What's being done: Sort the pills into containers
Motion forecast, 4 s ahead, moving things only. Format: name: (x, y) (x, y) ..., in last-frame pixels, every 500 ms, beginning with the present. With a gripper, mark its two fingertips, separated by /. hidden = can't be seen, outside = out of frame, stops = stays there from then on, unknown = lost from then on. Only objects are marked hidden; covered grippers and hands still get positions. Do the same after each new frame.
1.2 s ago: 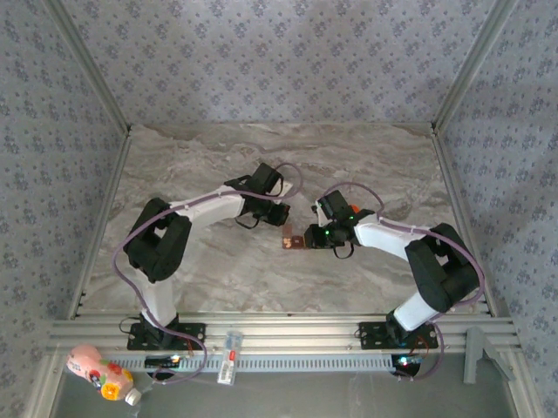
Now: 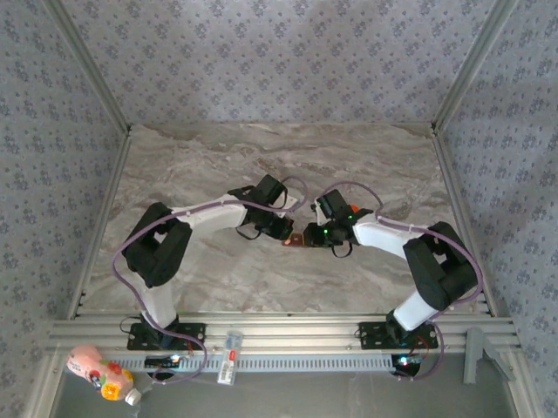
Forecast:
robot's left gripper: (289, 235)/(289, 235) (286, 239)/(286, 239) (286, 240)/(287, 240) (286, 241)/(287, 242) (288, 241)/(288, 241) (284, 234)/(289, 236) (245, 155)/(276, 165) (146, 194)/(180, 191) (156, 209)/(187, 206)
robot's right gripper: (307, 240)/(312, 240) (306, 240)/(312, 240) (306, 239)/(311, 239) (305, 238)/(310, 238) (305, 238)/(310, 238) (304, 237)/(310, 237) (299, 170)/(325, 173) (390, 167)/(421, 179) (390, 206)/(420, 216)

